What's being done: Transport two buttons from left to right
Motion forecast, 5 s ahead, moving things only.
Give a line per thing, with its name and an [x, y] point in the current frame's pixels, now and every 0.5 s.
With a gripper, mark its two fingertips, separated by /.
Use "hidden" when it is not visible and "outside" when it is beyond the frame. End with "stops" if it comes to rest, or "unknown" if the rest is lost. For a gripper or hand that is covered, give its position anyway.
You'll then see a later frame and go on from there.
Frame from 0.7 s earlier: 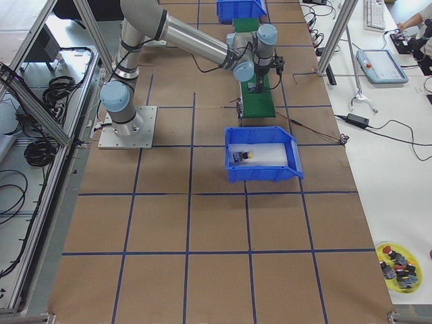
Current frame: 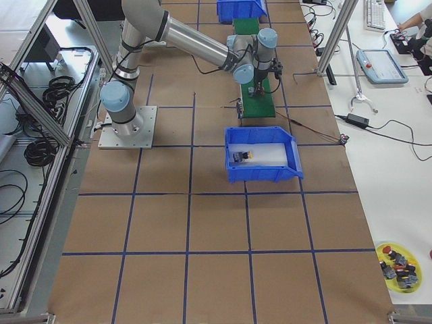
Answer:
red push button: [256, 91] [265, 95] [272, 108] [276, 131] [278, 150] [272, 152] [270, 154] stops
robot's right gripper: [255, 90]/[255, 96] [260, 91]/[261, 97] [276, 111]/[277, 119] [280, 139]/[281, 148] [277, 148]/[279, 156] [270, 150]/[271, 158] [270, 151]/[272, 160] [272, 147]/[275, 163] [277, 139]/[281, 156] [274, 98]/[279, 113] [255, 59]/[256, 74]

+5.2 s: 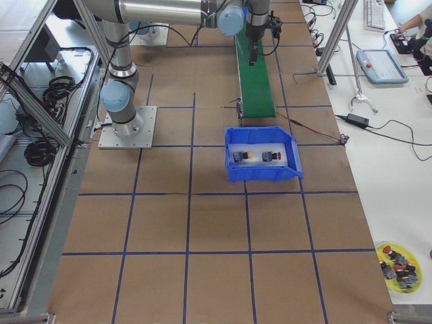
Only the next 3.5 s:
robot's right gripper: [250, 50]/[251, 65] [232, 44]/[232, 59] [230, 46]/[229, 60] stops

